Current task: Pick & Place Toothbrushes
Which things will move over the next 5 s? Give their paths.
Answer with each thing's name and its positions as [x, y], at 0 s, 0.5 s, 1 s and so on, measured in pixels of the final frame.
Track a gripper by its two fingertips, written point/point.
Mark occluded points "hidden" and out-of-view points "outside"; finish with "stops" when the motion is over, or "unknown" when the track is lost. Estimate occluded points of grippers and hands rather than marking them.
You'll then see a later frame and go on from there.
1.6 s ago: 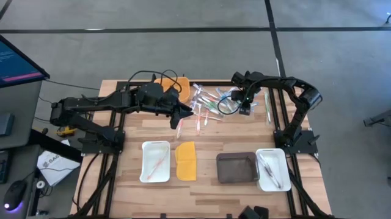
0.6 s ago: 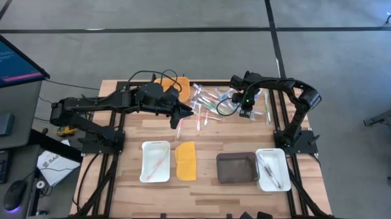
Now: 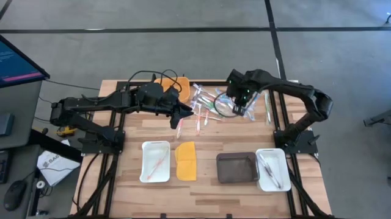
wrapped blue toothbrush: [240, 106] hidden hidden hidden hidden hidden hidden hidden [236, 171] stops
robot's left gripper: [192, 110]/[193, 113] [192, 108]/[194, 111] [194, 114]/[195, 116] [194, 117]/[196, 119] [194, 118]/[196, 120] [194, 119]/[196, 122] [195, 119]/[196, 121] [195, 119]/[196, 121] [195, 119]/[197, 122] [195, 116]/[197, 118] [196, 115]/[197, 118]
robot's right gripper: [237, 105]/[237, 105] [235, 132]/[235, 132] [237, 159]/[237, 159] [237, 170]/[237, 169] [232, 167]/[232, 167] [234, 168]/[233, 167] [235, 173]/[234, 171] [233, 171]/[232, 166] [230, 153]/[230, 146] [229, 123]/[230, 118] [234, 101]/[237, 98]

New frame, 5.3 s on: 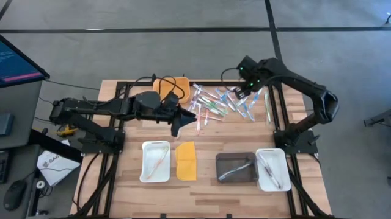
robot's right gripper: [245, 92]/[249, 90] [259, 94]/[263, 94] [262, 102]/[263, 98] [260, 99]/[261, 95] [261, 99]/[262, 95] [260, 100]/[262, 96] [257, 102]/[259, 99] [249, 99]/[251, 95] [244, 103]/[246, 100] [245, 102]/[248, 100] [249, 98]/[252, 94]

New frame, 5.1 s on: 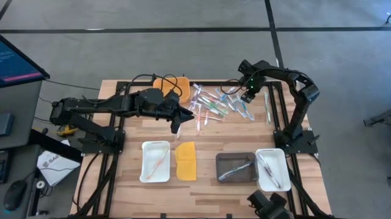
robot's right gripper: [250, 98]/[254, 94] [249, 97]/[253, 91] [250, 96]/[254, 91] [250, 96]/[253, 90] [252, 97]/[255, 92] [252, 96]/[255, 92] [256, 97]/[256, 97] [257, 103]/[257, 103] [255, 102]/[255, 102] [254, 97]/[255, 97] [248, 94]/[252, 96]

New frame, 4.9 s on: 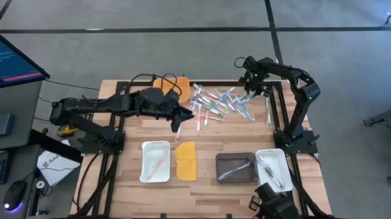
wrapped blue and white toothbrush: [250, 100] [250, 100] [249, 101] [248, 104] [247, 106] [247, 108] [247, 106] [239, 93] [226, 97] [225, 99] [228, 94]
wrapped light blue toothbrush: [246, 108] [246, 108] [246, 108] [246, 108] [246, 108] [246, 112] [247, 117] stops
robot's left gripper: [192, 113]/[194, 116] [192, 113]/[193, 116] [192, 113]/[193, 116] [192, 113]/[193, 116] [192, 115]/[194, 119] [192, 116]/[194, 120] [193, 116]/[194, 120] [192, 102]/[194, 107] [203, 92]/[204, 97] [215, 97]/[217, 102] [216, 88]/[218, 92]
robot's right gripper: [249, 95]/[253, 96] [249, 96]/[257, 100] [250, 97]/[257, 100] [248, 103]/[254, 105] [247, 107]/[251, 108] [248, 112]/[249, 112] [247, 105]/[247, 105] [234, 98]/[234, 99] [221, 104]/[221, 104] [223, 108]/[223, 108] [226, 101]/[226, 101]

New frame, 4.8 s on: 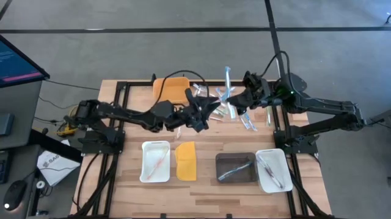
robot's left gripper: [218, 97]/[220, 101] [215, 83]/[219, 88] [216, 84]/[219, 89] [214, 78]/[216, 83] [214, 83]/[214, 83] [215, 86]/[215, 86] [215, 80]/[216, 82] [225, 85]/[225, 90] [222, 80]/[224, 87] [225, 84]/[227, 91] [226, 83]/[227, 89]

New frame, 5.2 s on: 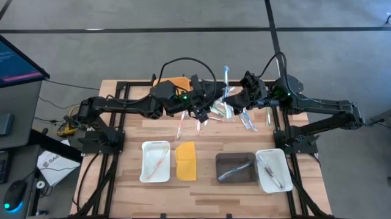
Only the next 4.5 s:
wrapped blue and white toothbrush: [227, 92] [227, 92] [227, 92] [227, 92] [218, 88] [197, 77] [192, 73] [205, 90] [216, 103] [221, 102]
robot's left gripper: [226, 84]/[227, 90] [229, 81]/[230, 87] [229, 83]/[230, 86] [230, 86]/[230, 87] [225, 80]/[225, 81] [207, 75]/[208, 76] [200, 73]/[200, 74] [214, 102]/[214, 102] [218, 111]/[218, 112] [223, 112]/[223, 112]
robot's right gripper: [223, 100]/[223, 100] [223, 99]/[223, 100] [223, 99]/[223, 100] [223, 92]/[221, 94] [230, 84]/[223, 91] [252, 66]/[238, 69] [253, 69]/[240, 67] [233, 95]/[225, 90] [225, 102]/[221, 96] [223, 105]/[221, 99]

